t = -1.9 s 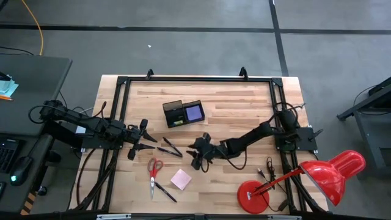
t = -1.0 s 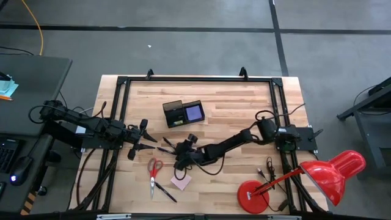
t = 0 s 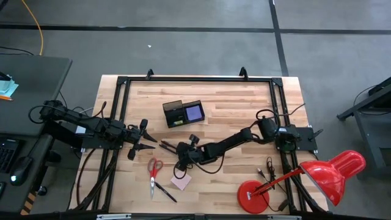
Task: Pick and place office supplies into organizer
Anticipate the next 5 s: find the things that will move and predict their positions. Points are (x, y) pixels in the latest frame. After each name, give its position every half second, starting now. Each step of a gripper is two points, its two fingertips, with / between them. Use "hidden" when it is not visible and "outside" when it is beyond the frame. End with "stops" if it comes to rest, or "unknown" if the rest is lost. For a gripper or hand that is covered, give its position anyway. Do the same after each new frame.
black pen: (172, 147) (172, 147) (170, 145) (168, 147) (166, 147) (164, 144) (162, 142) (162, 141) (162, 141) (162, 141) (166, 138)
robot's left gripper: (157, 143)/(155, 148) (157, 143)/(155, 148) (158, 140)/(156, 145) (158, 137)/(157, 142) (157, 134)/(155, 142) (157, 135)/(155, 142) (157, 136)/(156, 141) (157, 137)/(156, 139) (157, 138)/(156, 139) (157, 137)/(156, 138) (157, 133)/(157, 134)
robot's right gripper: (179, 150)/(179, 149) (177, 149)/(178, 149) (175, 149)/(175, 148) (173, 150)/(174, 150) (174, 152)/(175, 152) (171, 148)/(171, 148) (170, 146)/(170, 145) (169, 146)/(169, 145) (169, 146)/(169, 145) (168, 147)/(170, 144) (172, 147)/(175, 143)

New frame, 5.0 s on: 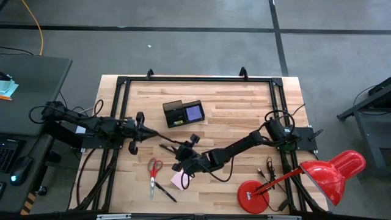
black pen: (166, 138) (164, 125) (167, 116) (170, 106) (172, 101) (174, 103) (175, 105) (174, 108) stops
robot's left gripper: (157, 133)/(157, 134) (156, 123)/(156, 124) (155, 115)/(155, 115) (165, 108)/(165, 109) (168, 97)/(168, 97) (170, 98)/(171, 99) (172, 95)/(174, 99) (177, 104)/(177, 111) (177, 134)/(173, 140) (164, 139)/(161, 144) (157, 145)/(153, 151)
robot's right gripper: (172, 147)/(175, 143) (179, 150)/(182, 145) (180, 151)/(183, 146) (180, 151)/(183, 146) (180, 152)/(183, 147) (179, 152)/(183, 147) (179, 152)/(183, 147) (181, 163)/(183, 157) (182, 164)/(183, 159) (178, 164)/(180, 159) (177, 159)/(178, 154)

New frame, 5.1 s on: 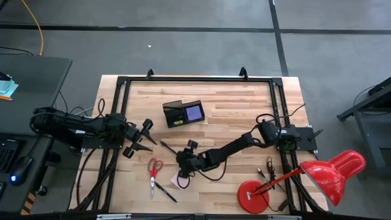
robot's left gripper: (157, 145)/(153, 151) (157, 146)/(154, 151) (157, 146)/(153, 151) (158, 142)/(155, 147) (159, 139)/(157, 145) (160, 139)/(157, 145) (160, 139)/(157, 145) (160, 139)/(157, 145) (160, 139)/(158, 144) (160, 139)/(158, 142) (160, 139)/(159, 140)
robot's right gripper: (177, 159)/(178, 154) (176, 156)/(178, 152) (177, 153)/(178, 153) (176, 154)/(176, 153) (176, 155)/(176, 154) (176, 156)/(176, 156) (176, 157)/(176, 157) (175, 156)/(176, 155) (173, 154)/(173, 153) (172, 151)/(173, 151) (173, 151)/(173, 149)

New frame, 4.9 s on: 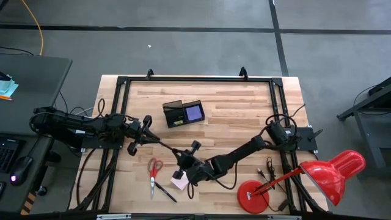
black pen: (166, 145) (169, 139) (169, 123) (166, 108) (169, 104) (172, 103) (174, 108) stops
robot's left gripper: (159, 140)/(159, 141) (161, 135)/(161, 136) (162, 122)/(162, 123) (158, 107)/(158, 109) (162, 100)/(163, 101) (167, 99)/(168, 100) (170, 98)/(173, 103) (174, 107)/(175, 114) (172, 123)/(170, 132) (163, 136)/(160, 145) (162, 135)/(160, 145)
robot's right gripper: (173, 151)/(173, 150) (175, 151)/(177, 147) (188, 152)/(193, 146) (192, 151)/(196, 145) (191, 148)/(196, 143) (191, 149)/(196, 144) (191, 149)/(196, 144) (189, 163)/(193, 157) (182, 186)/(183, 178) (185, 193)/(186, 185) (185, 187)/(185, 180)

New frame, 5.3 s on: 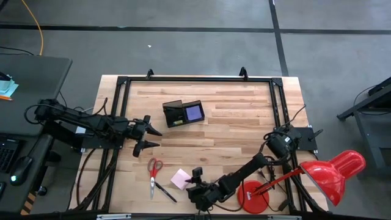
pink sticky note pad: (181, 179) (182, 173) (183, 167) (183, 167) (184, 164) (184, 163) (184, 163) (185, 160) (185, 155) (186, 144) (191, 125)
robot's right gripper: (186, 188)/(185, 181) (184, 183)/(184, 182) (182, 174)/(182, 174) (181, 176)/(181, 175) (183, 175)/(182, 167) (183, 173)/(183, 164) (183, 171)/(184, 166) (182, 167)/(182, 166) (178, 164)/(178, 164) (181, 150)/(181, 150) (188, 129)/(188, 129)

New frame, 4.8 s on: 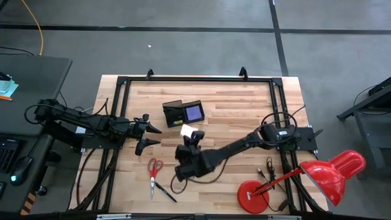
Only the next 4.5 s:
pink sticky note pad: (189, 132) (192, 116) (195, 102) (194, 102) (193, 108) (194, 114) stops
robot's right gripper: (184, 137)/(184, 137) (189, 117)/(189, 117) (190, 104)/(190, 104) (191, 102)/(191, 102) (186, 109)/(189, 106) (188, 114)/(191, 111) (184, 145)/(187, 141) (180, 181)/(182, 176) (164, 206)/(163, 200) (157, 199)/(154, 193)

